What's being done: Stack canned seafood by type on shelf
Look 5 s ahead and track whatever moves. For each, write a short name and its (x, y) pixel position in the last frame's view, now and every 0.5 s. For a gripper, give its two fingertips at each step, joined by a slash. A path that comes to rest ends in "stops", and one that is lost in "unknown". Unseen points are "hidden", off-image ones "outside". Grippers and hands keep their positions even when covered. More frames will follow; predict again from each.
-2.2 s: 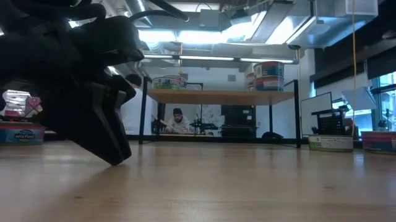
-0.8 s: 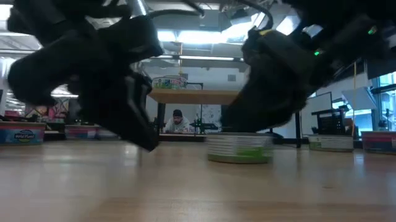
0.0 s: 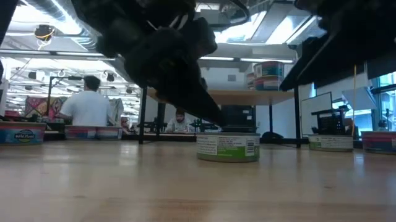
green and white seafood can: (228, 147) (228, 147) (222, 146) (222, 143) (223, 140) (220, 135) (225, 126) (209, 79) (188, 53) (169, 60) (168, 67)
robot's left gripper: (223, 123)/(223, 121) (221, 137)/(220, 138) (213, 144)/(213, 142) (214, 143)/(214, 139) (214, 143)/(214, 139) (214, 141)/(214, 138) (210, 110)/(209, 107) (176, 70)/(175, 68) (135, 83)/(134, 82) (125, 96)/(124, 95) (125, 96)/(123, 95)
robot's right gripper: (300, 82)/(283, 88) (297, 108)/(279, 108) (257, 130)/(243, 109) (251, 144)/(233, 112) (248, 158)/(229, 125) (237, 161)/(226, 143) (236, 130)/(230, 118) (225, 61)/(224, 53) (193, 50)/(193, 44) (173, 67)/(174, 61) (172, 72)/(173, 63)

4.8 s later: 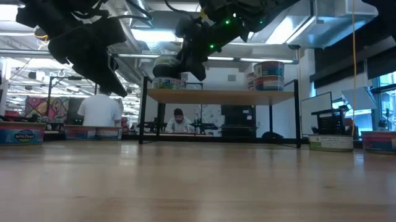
robot's left gripper: (125, 96)/(123, 95) (125, 96)/(123, 95) (125, 96)/(123, 95) (125, 96)/(123, 95) (125, 96)/(123, 95) (125, 96)/(123, 95) (113, 103)/(110, 103) (101, 117)/(99, 117) (135, 116)/(132, 114) (155, 143)/(153, 145) (154, 144)/(151, 146)
robot's right gripper: (173, 70)/(173, 64) (171, 73)/(174, 60) (171, 69)/(176, 59) (173, 71)/(180, 64) (176, 74)/(184, 66) (180, 75)/(186, 68) (178, 61)/(179, 53) (161, 104)/(159, 102) (175, 126)/(170, 123) (260, 121)/(251, 114) (307, 115)/(311, 109)

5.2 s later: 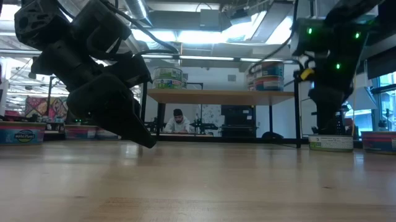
green and white seafood can: (331, 143) (312, 144) (274, 144) (231, 145) (207, 145) (195, 145) (189, 143) (187, 140) (186, 138) stops
robot's left gripper: (154, 144)/(152, 146) (154, 144)/(152, 146) (149, 146)/(145, 146) (166, 126)/(165, 121) (185, 109)/(186, 102) (183, 115)/(182, 110) (180, 136)/(178, 134) (172, 140)/(170, 137) stops
robot's right gripper: (318, 127)/(323, 122) (315, 138)/(319, 135) (268, 144)/(269, 143) (235, 146)/(235, 143) (182, 134)/(187, 129) (231, 108)/(226, 104) (230, 123)/(225, 118) (220, 134)/(212, 124) (203, 126)/(192, 113) (209, 144)/(195, 117) (200, 157)/(188, 128)

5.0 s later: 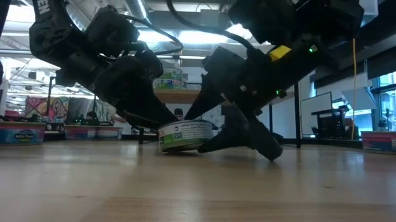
green and white seafood can: (186, 136) (187, 116) (189, 95) (194, 79) (200, 75) (203, 79) (203, 78) (202, 81) (201, 83) (201, 85) (200, 88)
robot's left gripper: (172, 141)/(171, 136) (174, 137)/(173, 132) (150, 115)/(148, 108) (103, 136)/(101, 136) (106, 141)/(106, 141) (107, 141)/(108, 140) (108, 140)/(110, 140) (109, 140)/(111, 139) (109, 140)/(111, 139) (107, 142)/(108, 140) (106, 143)/(106, 141)
robot's right gripper: (200, 157)/(188, 128) (195, 153)/(189, 139) (197, 123)/(193, 112) (198, 57)/(198, 51) (203, 78)/(204, 73) (206, 81)/(208, 77) (204, 79)/(206, 76) (204, 84)/(207, 80) (201, 86)/(206, 80) (201, 86)/(209, 77) (197, 80)/(205, 74)

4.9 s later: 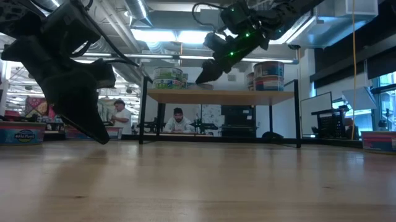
robot's left gripper: (106, 143)/(106, 141) (106, 143)/(106, 141) (106, 143)/(106, 141) (107, 142)/(107, 141) (107, 142)/(106, 141) (119, 131)/(115, 128) (130, 116)/(123, 113) (139, 150)/(130, 153) (146, 153)/(137, 158) stops
robot's right gripper: (197, 81)/(205, 75) (202, 71)/(208, 65) (206, 81)/(215, 78) (201, 92)/(212, 89) (206, 77)/(214, 73) (218, 77)/(213, 71) (274, 93)/(264, 93) outside outside outside outside

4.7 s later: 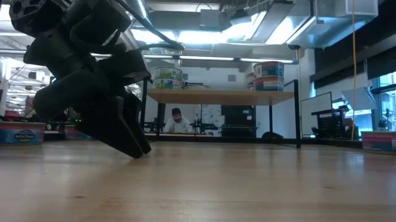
green and white seafood can: hidden hidden (271, 148) (210, 146) (210, 146) (210, 146) (214, 146) (218, 146) (213, 142) stops
robot's left gripper: (146, 153)/(136, 158) (146, 153)/(136, 159) (154, 147)/(144, 151) (160, 97)/(150, 87) (204, 85)/(201, 77) (203, 104)/(198, 101) (206, 122)/(198, 122) (208, 137)/(200, 136) (200, 140)/(194, 134) (201, 139)/(198, 131) (200, 139)/(197, 130)
robot's right gripper: outside outside (269, 149)/(276, 149) (202, 121)/(209, 122) (215, 65)/(218, 69) (209, 60)/(212, 71) (250, 95)/(244, 103) (248, 119)/(240, 115) (233, 145)/(220, 120) (234, 149)/(218, 117) (230, 153)/(216, 121)

